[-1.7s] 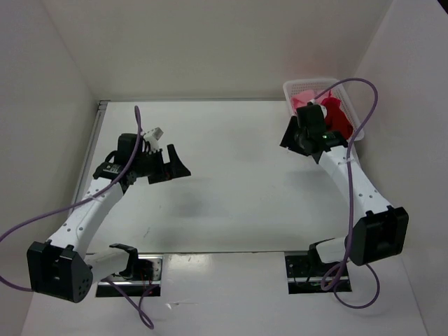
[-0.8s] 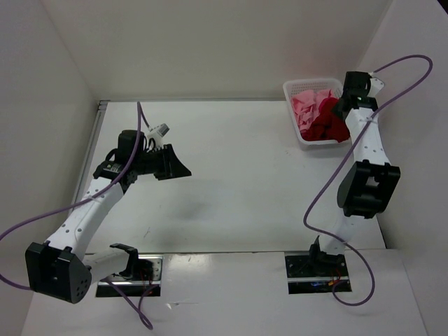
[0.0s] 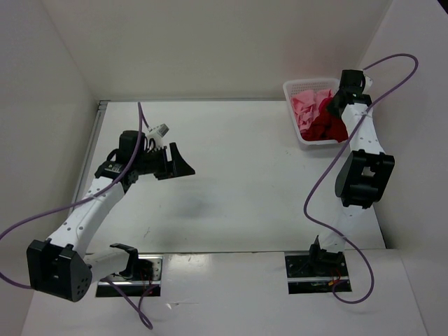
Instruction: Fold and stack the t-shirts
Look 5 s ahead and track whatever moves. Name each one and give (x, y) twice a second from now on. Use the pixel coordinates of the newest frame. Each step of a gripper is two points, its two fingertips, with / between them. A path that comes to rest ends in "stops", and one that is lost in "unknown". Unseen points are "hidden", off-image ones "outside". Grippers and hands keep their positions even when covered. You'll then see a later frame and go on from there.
dark red t-shirt: (328, 125) (327, 122) (327, 120) (293, 96) (227, 147) (214, 169) (221, 174) (227, 179) (228, 179) (229, 178) (228, 172)
robot's left gripper: (182, 174)/(194, 171) (180, 173)/(193, 170) (180, 172)/(193, 169) (175, 156)/(187, 149) (157, 160)/(167, 148) (152, 158)/(164, 149) (160, 184)/(171, 175) (170, 184)/(181, 176) (177, 187)/(189, 179) (179, 183)/(191, 176) (193, 187)/(194, 186)
robot's right gripper: (333, 113)/(333, 113) (329, 109)/(337, 114) (337, 100)/(337, 100) (307, 20)/(307, 20) (251, 17)/(251, 17) (264, 121)/(270, 126) (211, 199)/(214, 199) (205, 199)/(213, 201) (211, 192)/(215, 193) (234, 177)/(234, 177) (278, 171)/(278, 171)

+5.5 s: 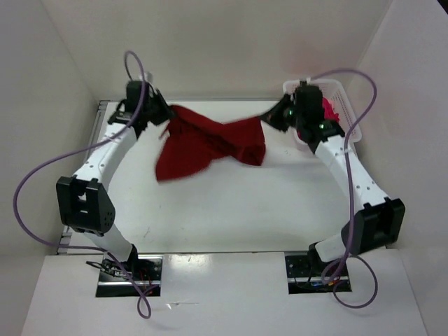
dark red t-shirt: (206, 141) (196, 132) (194, 150) stops
robot's left gripper: (175, 113)/(175, 113) (109, 95)/(119, 90) (119, 158)/(132, 149) (139, 169)/(145, 163) (133, 169)/(139, 161) (135, 169)/(144, 156) (134, 164)/(136, 159) (135, 161)/(137, 157) (136, 158)/(136, 158) (131, 154)/(131, 154) (131, 143)/(131, 143)
robot's right gripper: (260, 116)/(260, 116) (258, 85)/(258, 85) (261, 169)/(261, 169) (266, 182)/(266, 182) (266, 182)/(266, 182) (265, 179)/(267, 181) (263, 176)/(271, 183) (265, 176)/(271, 181) (271, 182)/(277, 186) (259, 198)/(268, 202) (260, 198)/(270, 199)

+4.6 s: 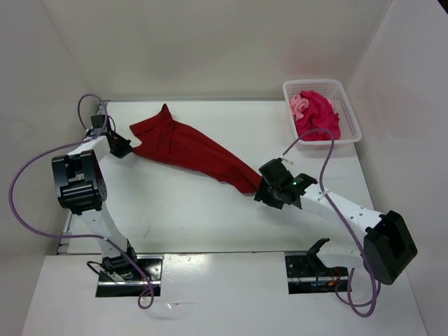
dark red t-shirt: (193, 148) (193, 148) (193, 149) (193, 153) (193, 157) (193, 157) (190, 154) (188, 153) (184, 152) (178, 150) (178, 149)
robot's left gripper: (131, 150)/(131, 150) (132, 143)/(132, 143) (133, 140)/(133, 140) (121, 123)/(121, 123) (122, 121)/(122, 121) (132, 121)/(132, 121) (128, 106)/(128, 106) (128, 112)/(128, 112) (109, 77)/(109, 77) (122, 115)/(122, 115) (122, 121)/(122, 121)
robot's right gripper: (257, 199)/(268, 203) (261, 196)/(271, 198) (257, 187)/(257, 187) (246, 165)/(246, 165) (261, 197)/(269, 202) (246, 214)/(257, 216) (253, 182)/(268, 188) (237, 171)/(237, 171) (231, 95)/(238, 97) (234, 176)/(245, 180) (231, 172)/(231, 172)

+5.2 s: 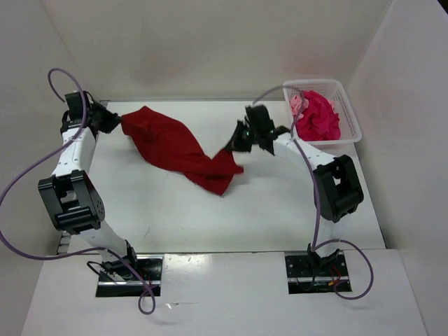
dark red t-shirt: (178, 149) (187, 126) (196, 159) (198, 161) (198, 161) (202, 159) (205, 130) (202, 146) (197, 141) (197, 93) (205, 124)
robot's left gripper: (121, 118)/(121, 118) (96, 75)/(96, 75) (116, 130)/(116, 130) (122, 137)/(122, 137) (132, 137)/(132, 137) (139, 150)/(139, 150) (97, 69)/(97, 69) (78, 41)/(78, 41) (123, 91)/(123, 91) (79, 43)/(79, 43) (102, 115)/(102, 115)
robot's right gripper: (224, 148)/(224, 148) (225, 110)/(225, 110) (254, 190)/(254, 190) (252, 194)/(258, 198) (249, 211)/(255, 215) (250, 196)/(250, 196) (316, 64)/(316, 64) (355, 28)/(355, 28) (255, 69)/(255, 69) (299, 6)/(299, 6) (285, 141)/(285, 141)

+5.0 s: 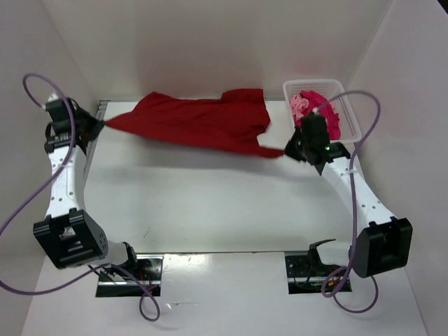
dark red t-shirt: (205, 124) (206, 153) (205, 153) (204, 144) (204, 144) (204, 144) (204, 144) (206, 146) (210, 166) stops
robot's left gripper: (103, 125)/(103, 125) (112, 177)/(112, 177) (117, 168)/(117, 168) (119, 157)/(119, 157) (117, 159)/(120, 154) (124, 184)/(126, 180) (127, 181)/(127, 181) (124, 186)/(124, 186) (125, 204)/(126, 202) (148, 170)/(148, 170) (185, 175)/(185, 175)
robot's right gripper: (284, 151)/(284, 151) (285, 190)/(285, 190) (274, 177)/(274, 177) (270, 134)/(270, 134) (266, 125)/(272, 129) (274, 174)/(278, 177) (271, 175)/(275, 178) (277, 184)/(277, 184) (279, 192)/(287, 201) (265, 189)/(265, 189) (255, 195)/(255, 195)

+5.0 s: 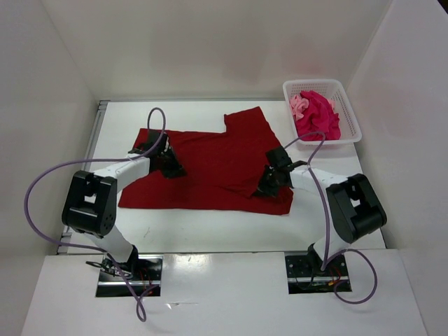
robot's left gripper: (186, 173)/(186, 173) (176, 185)/(176, 185) (173, 178)/(173, 178) (176, 181)/(176, 181) (176, 182)/(176, 182) (177, 182)/(177, 182) (177, 181)/(177, 181) (175, 182)/(175, 181) (158, 185)/(158, 185) (146, 199)/(146, 198) (139, 154)/(140, 153)
robot's right gripper: (255, 194)/(255, 194) (243, 178)/(243, 178) (236, 167)/(237, 168) (241, 175)/(251, 178) (241, 176)/(245, 177) (244, 177)/(244, 177) (234, 156)/(234, 156) (219, 159)/(226, 159) (268, 197)/(268, 197) (275, 212)/(275, 212) (256, 166)/(256, 166)

